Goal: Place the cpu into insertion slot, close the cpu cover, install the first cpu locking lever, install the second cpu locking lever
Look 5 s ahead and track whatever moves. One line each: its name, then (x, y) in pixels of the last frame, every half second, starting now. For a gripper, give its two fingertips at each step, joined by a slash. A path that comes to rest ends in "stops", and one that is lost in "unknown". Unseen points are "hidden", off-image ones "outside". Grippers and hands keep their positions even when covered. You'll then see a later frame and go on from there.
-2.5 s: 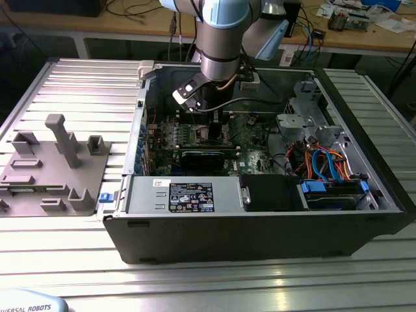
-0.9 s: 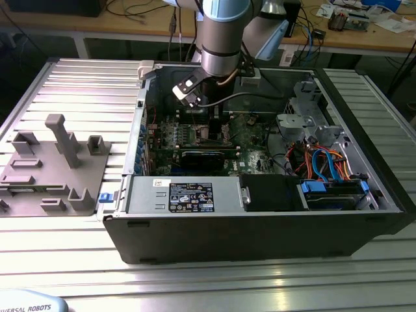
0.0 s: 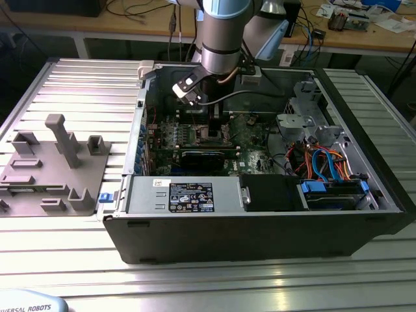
black robot gripper: (213, 136)/(213, 123) (213, 134)/(213, 123) (213, 132)/(213, 123) (213, 129)/(213, 122) (214, 126)/(214, 121) (214, 122)/(214, 119) (215, 119)/(215, 116) (215, 117)/(215, 115) (215, 116)/(215, 114) stops

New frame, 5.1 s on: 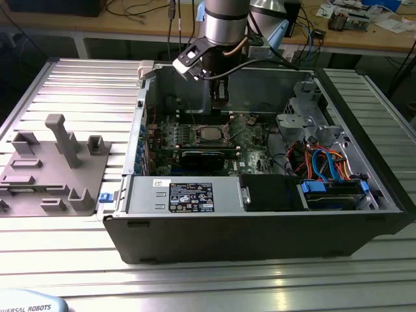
black robot gripper: (216, 113)/(216, 111) (218, 113)/(218, 111) (224, 114)/(224, 112) (231, 114)/(231, 112) (235, 115)/(235, 113) (239, 116)/(239, 114) (243, 116)/(243, 115) (246, 117)/(246, 115) (248, 117)/(248, 115) (249, 118)/(249, 116) (251, 118)/(251, 116)

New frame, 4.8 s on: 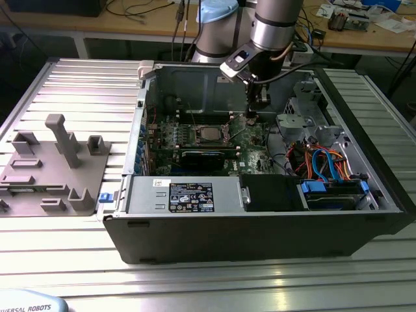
metal CPU socket cover: (237, 126) (237, 126) (237, 126) (237, 126) (237, 126) (237, 126) (236, 126) (235, 125) (231, 124) (228, 124) (226, 124)
black robot gripper: (250, 118)/(250, 116) (253, 118)/(253, 116) (256, 119)/(256, 117) (258, 120)/(258, 118) (258, 122)/(258, 120) (257, 124)/(257, 122) (255, 126)/(255, 124) (250, 126)/(250, 124) (245, 125)/(245, 123) (240, 125)/(240, 123) (237, 125)/(237, 123)

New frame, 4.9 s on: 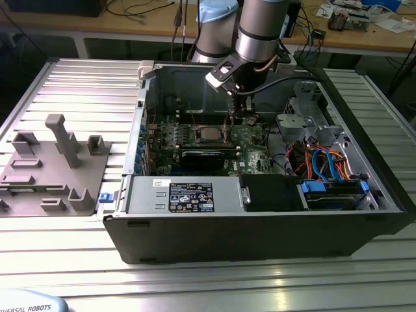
metal CPU socket cover: (226, 123) (223, 124) (217, 128) (212, 133) stops
black robot gripper: (237, 125)/(237, 123) (234, 125)/(234, 123) (228, 127)/(228, 125) (222, 129)/(222, 127) (216, 131)/(216, 129) (211, 133)/(211, 131) (205, 135)/(205, 133) (205, 136)/(205, 134) (206, 136)/(206, 134) (208, 136)/(208, 134) (210, 132)/(210, 130)

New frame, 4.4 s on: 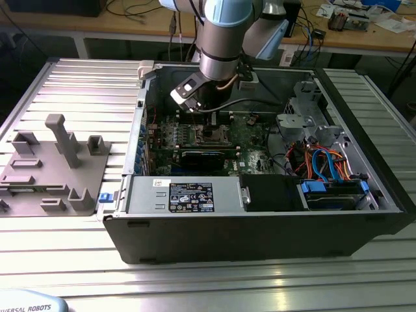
black robot gripper: (207, 136)/(207, 135) (210, 133)/(210, 131) (212, 130)/(212, 128) (214, 126)/(214, 124) (214, 123)/(214, 121) (215, 121)/(215, 119) stops

